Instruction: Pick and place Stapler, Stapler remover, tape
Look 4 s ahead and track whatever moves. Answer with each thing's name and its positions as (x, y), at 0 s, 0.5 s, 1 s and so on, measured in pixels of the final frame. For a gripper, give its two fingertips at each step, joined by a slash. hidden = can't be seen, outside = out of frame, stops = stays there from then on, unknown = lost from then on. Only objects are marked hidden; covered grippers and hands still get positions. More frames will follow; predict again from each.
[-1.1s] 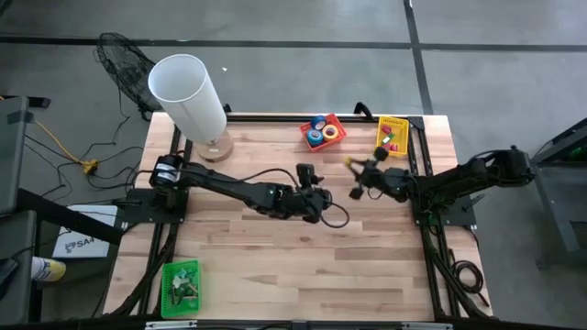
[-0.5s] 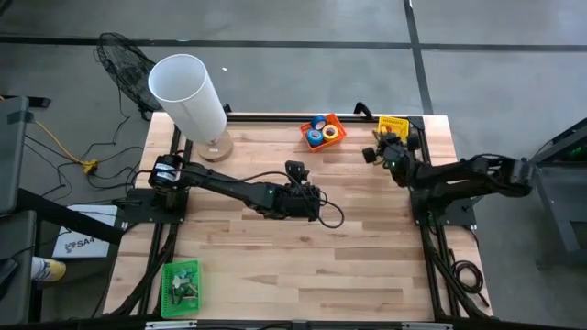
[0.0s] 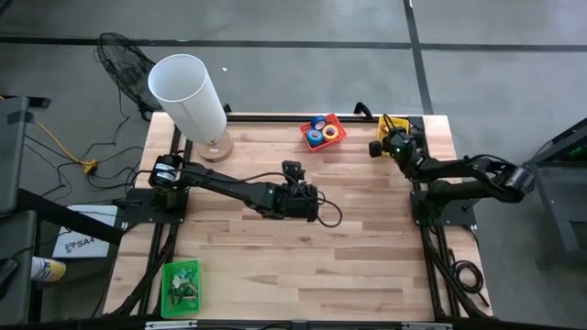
robot's left gripper: (304, 170)/(305, 180) (304, 170)/(304, 181) (280, 167)/(283, 177) (305, 194)/(304, 206) (271, 173)/(272, 185) (247, 168)/(250, 180) (230, 164)/(233, 177) (226, 158)/(231, 169) (225, 156)/(230, 167)
robot's right gripper: (386, 132)/(389, 131) (383, 134)/(393, 131) (359, 148)/(367, 140) (352, 158)/(357, 147) (358, 175)/(359, 162) (371, 179)/(371, 165) (374, 174)/(374, 162) (369, 170)/(372, 158) (367, 175)/(370, 164)

